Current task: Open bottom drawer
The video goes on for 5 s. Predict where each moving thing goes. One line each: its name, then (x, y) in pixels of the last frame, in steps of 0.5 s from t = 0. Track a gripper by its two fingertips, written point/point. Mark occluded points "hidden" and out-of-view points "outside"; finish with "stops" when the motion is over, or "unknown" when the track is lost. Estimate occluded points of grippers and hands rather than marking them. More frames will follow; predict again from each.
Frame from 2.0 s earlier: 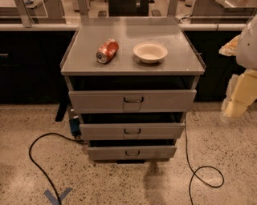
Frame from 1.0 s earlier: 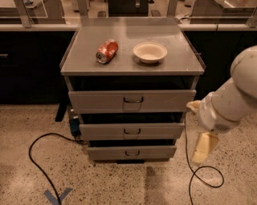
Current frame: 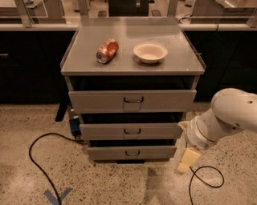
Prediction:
robot gripper with yellow fingers: (179, 172)/(179, 124) (173, 169)/(176, 127) (167, 166)/(174, 130) (163, 167)/(172, 132) (156, 170)/(167, 138) (147, 175)/(158, 144) (143, 178)/(152, 147) (140, 180)/(148, 149) (137, 177)/(145, 149) (132, 173)/(142, 147) (131, 169)/(142, 145)

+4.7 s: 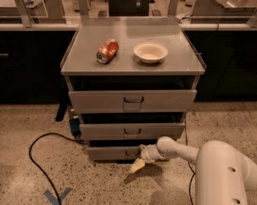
robot gripper with yellow fingers: (131, 172)/(141, 146) (130, 169)/(141, 145) (128, 169)/(139, 145) (127, 167)/(137, 144) (126, 167)/(136, 144) (126, 169)/(136, 146) (128, 174)/(136, 149) (127, 180)/(134, 155) (127, 177)/(134, 152) (127, 171)/(134, 146) (127, 169)/(134, 145)

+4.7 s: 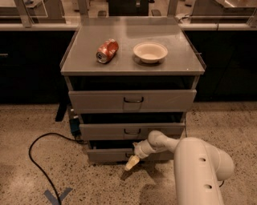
grey drawer with black handle: (132, 153) (132, 154) (132, 154) (132, 154) (132, 155) (132, 158) (133, 160) (133, 161) (133, 164) (133, 167) (134, 172)
robot gripper with yellow fingers: (126, 169)/(134, 144) (127, 169)/(135, 145) (128, 169)/(136, 146) (129, 170)/(136, 148) (129, 172)/(136, 150) (130, 175)/(136, 154) (130, 179)/(136, 157) (130, 183)/(137, 160) (131, 189)/(138, 166) (132, 196)/(139, 172) (133, 203)/(139, 182)

